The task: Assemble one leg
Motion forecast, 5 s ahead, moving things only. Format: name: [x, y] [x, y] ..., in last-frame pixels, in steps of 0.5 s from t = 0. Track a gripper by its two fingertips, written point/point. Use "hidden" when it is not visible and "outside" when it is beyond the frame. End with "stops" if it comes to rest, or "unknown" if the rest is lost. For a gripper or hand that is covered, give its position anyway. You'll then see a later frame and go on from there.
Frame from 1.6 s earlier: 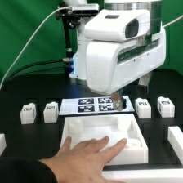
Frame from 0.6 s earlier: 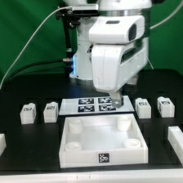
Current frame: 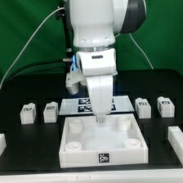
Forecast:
white square tabletop: [103, 140] [103, 141] [104, 142] [107, 144] [119, 147] [136, 151] [138, 152] stops
robot gripper: [101, 126]/[100, 107] [100, 128]/[99, 115] [99, 128]/[99, 121] [101, 129]/[101, 123] [112, 131]/[111, 125] [126, 135]/[125, 129] [128, 138]/[126, 128] [128, 142]/[124, 123] [133, 134]/[135, 115] [146, 112]/[161, 96] [151, 106]/[178, 95]

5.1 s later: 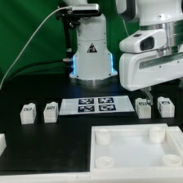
white table leg with tags: [166, 107] [166, 107] [166, 107] [166, 107] [166, 107] [166, 107] [167, 107] [166, 103] [163, 91] [157, 79] [151, 75]
robot gripper: [151, 105]/[181, 96] [153, 105]/[181, 98] [155, 104]/[181, 99] [155, 105]/[181, 101] [153, 109]/[180, 107] [153, 111]/[181, 109] [158, 111]/[177, 109] [159, 106]/[173, 104] [156, 92]/[171, 89] [150, 75]/[167, 71] [142, 62]/[162, 58]

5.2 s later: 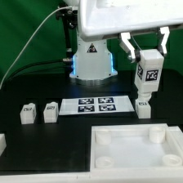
white table leg with tags: [149, 74] [133, 91] [152, 103] [171, 125] [176, 130] [174, 136] [172, 140] stops
robot gripper: [138, 57]/[160, 53] [122, 73]/[144, 71] [141, 84]/[163, 80] [160, 109]/[181, 104] [166, 115]/[181, 109] [163, 120]/[181, 115] [162, 124]/[181, 119] [161, 125]/[181, 118] [162, 122]/[181, 113] [163, 119]/[181, 108] [159, 127]/[181, 115]

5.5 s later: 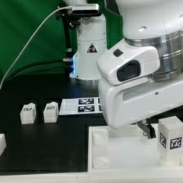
white table leg with tags: [171, 140] [171, 140] [171, 140] [172, 140] [172, 140] [170, 140] [170, 140] [176, 140] [174, 141] [176, 141] [174, 142]
robot gripper: [153, 138]/[181, 125] [159, 136]/[181, 128] [162, 133]/[180, 130] [163, 130]/[180, 132] [165, 127]/[180, 133] [155, 129]/[181, 133] [152, 136]/[181, 129] [164, 136]/[181, 131] [161, 133]/[181, 135] [169, 131]/[181, 139] [163, 127]/[181, 142]

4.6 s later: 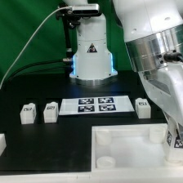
white table leg with tags: [176, 141] [173, 142] [173, 142] [173, 142] [173, 142] [173, 142] [173, 143] [173, 143] [173, 143] [173, 143] [175, 143]
robot gripper: [172, 130]/[181, 140] [161, 128]/[181, 141] [155, 136]/[181, 138] [155, 139]/[181, 134] [160, 135]/[181, 138] [164, 131]/[179, 144] [156, 132]/[181, 144] [150, 134]/[181, 137] [158, 136]/[181, 133] [161, 133]/[181, 136] [170, 132]/[181, 142]

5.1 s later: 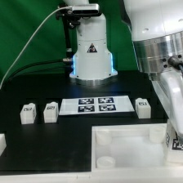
robot gripper: [172, 132]/[181, 143] [162, 134]/[181, 139] [153, 136]/[181, 135] [158, 135]/[181, 135] [163, 132]/[181, 139] [171, 131]/[179, 146] [162, 127]/[181, 148] [152, 133]/[181, 141] [158, 138]/[181, 136] [165, 135]/[181, 141] [173, 133]/[179, 146]

